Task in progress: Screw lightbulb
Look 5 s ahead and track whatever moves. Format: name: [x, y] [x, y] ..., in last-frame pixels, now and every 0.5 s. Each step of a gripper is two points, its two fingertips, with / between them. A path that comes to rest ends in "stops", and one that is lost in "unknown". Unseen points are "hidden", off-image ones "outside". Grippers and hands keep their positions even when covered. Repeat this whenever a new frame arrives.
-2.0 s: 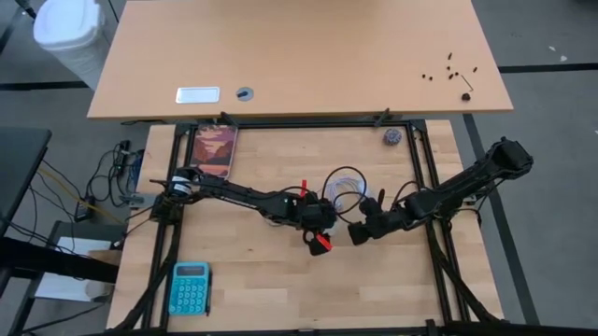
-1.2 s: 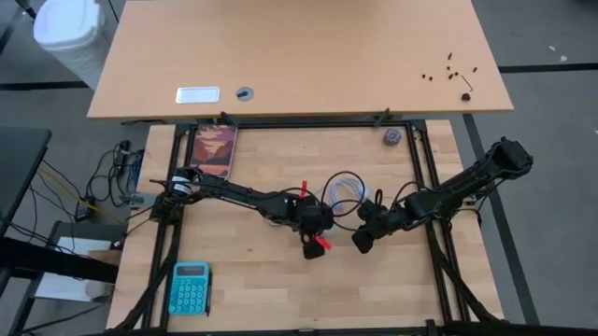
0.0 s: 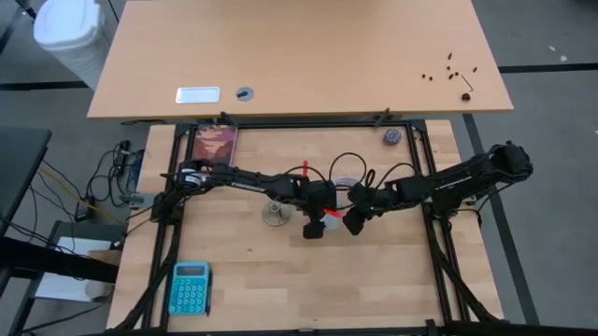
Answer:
white light bulb: [330, 221] [330, 219] [332, 218] [332, 211] [332, 197] [320, 178] [306, 166] [300, 168] [296, 175] [291, 181] [289, 185]
robot's left gripper: [327, 208]/[325, 226] [326, 211]/[325, 225] [328, 213]/[327, 225] [329, 210]/[330, 218] [329, 190]/[330, 199] [312, 172]/[314, 182] [297, 159]/[302, 169] [288, 177]/[293, 186] [289, 184]/[294, 191] [291, 186]/[296, 192] [290, 194]/[294, 201]
robot's right gripper: [343, 218]/[347, 214] [342, 222]/[346, 218] [342, 221]/[345, 217] [349, 219]/[352, 216] [348, 200]/[350, 197] [332, 189]/[333, 185] [318, 191]/[319, 186] [317, 194]/[317, 189] [315, 184]/[317, 180] [306, 199]/[307, 195] [305, 192]/[307, 188]

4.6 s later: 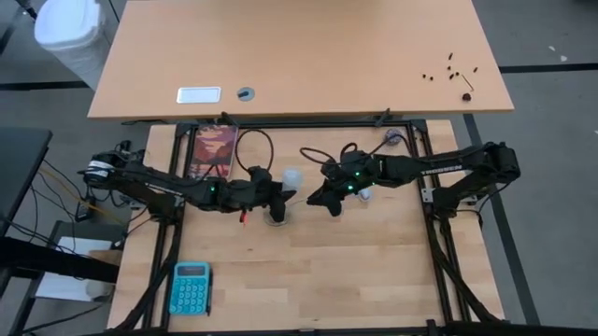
white light bulb: [291, 182] [289, 186] [284, 188] [274, 184] [275, 186] [279, 190] [282, 193] [284, 196] [280, 197] stops
robot's left gripper: [291, 186]/[296, 191] [289, 195]/[293, 202] [285, 188]/[289, 195] [274, 185]/[277, 192] [276, 186]/[278, 193] [281, 188]/[283, 195] [284, 193]/[286, 200] [285, 198]/[287, 205] [284, 198]/[286, 206] [278, 198]/[281, 205] [278, 198]/[281, 206]
robot's right gripper: [306, 201]/[307, 198] [305, 193]/[306, 189] [303, 201]/[305, 197] [302, 193]/[304, 190] [301, 187]/[303, 184] [303, 193]/[305, 190] [295, 197]/[297, 194] [291, 200]/[293, 198] [286, 195]/[289, 192] stops

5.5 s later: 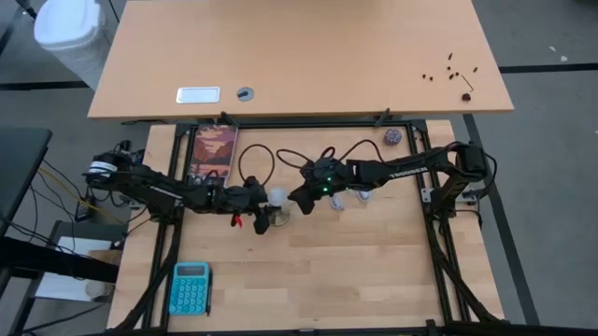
robot's left gripper: [279, 200]/[281, 208] [280, 200]/[283, 208] [280, 200]/[284, 213] [280, 201]/[284, 214] [280, 198]/[283, 212] [280, 198]/[283, 212] [279, 197]/[282, 211] [276, 198]/[280, 215] [268, 196]/[272, 213] [265, 190]/[268, 208] [276, 189]/[279, 208]
robot's right gripper: [288, 197]/[291, 193] [291, 197]/[293, 194] [290, 201]/[293, 197] [289, 203]/[291, 199] [290, 203]/[292, 199] [296, 201]/[298, 197] [293, 200]/[295, 196] [291, 201]/[293, 197] [290, 201]/[292, 197] [289, 200]/[291, 196] [296, 210]/[298, 205]

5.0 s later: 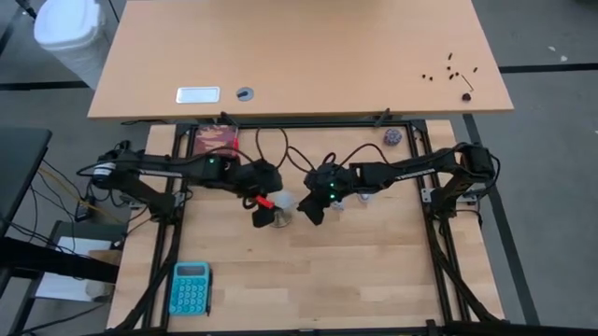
robot's left gripper: [278, 189]/[281, 208] [286, 188]/[288, 207] [287, 190]/[289, 208] [288, 186]/[289, 205] [293, 184]/[293, 203] [290, 187]/[289, 206] [288, 188]/[286, 206] [281, 193]/[278, 210] [279, 195]/[277, 212] stops
robot's right gripper: [297, 209]/[299, 205] [313, 209]/[316, 204] [334, 219]/[337, 214] [342, 233]/[345, 229] [338, 231]/[341, 227] [334, 231]/[338, 227] [331, 230]/[335, 226] [329, 230]/[333, 225] [328, 228]/[331, 223] stops

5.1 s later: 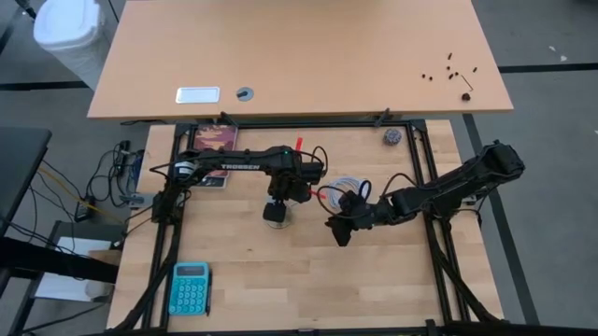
robot's left gripper: [279, 198]/[276, 212] [280, 197]/[278, 212] [281, 198]/[280, 212] [281, 198]/[282, 213] [284, 198]/[283, 213] [286, 199]/[282, 213] [287, 198]/[283, 213] [287, 199]/[283, 213] [286, 198]/[284, 213] [286, 197]/[291, 211] [285, 198]/[295, 210]
robot's right gripper: [325, 223]/[329, 218] [310, 213]/[313, 208] [306, 209]/[306, 203] [306, 201]/[307, 196] [301, 204]/[302, 200] [294, 214]/[294, 205] [289, 214]/[289, 200] [281, 220]/[281, 207] [282, 216]/[283, 207] [282, 212]/[284, 202] [283, 210]/[285, 200]

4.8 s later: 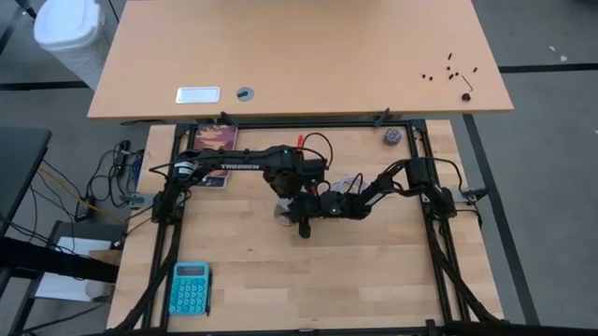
robot's left gripper: [285, 198]/[295, 210] [292, 196]/[300, 213] [290, 184]/[296, 203] [284, 179]/[285, 200] [285, 171]/[283, 190] [284, 177]/[286, 196] [286, 187]/[287, 208] [289, 192]/[289, 209] [285, 193]/[287, 209] [283, 195]/[290, 210] [283, 193]/[293, 207]

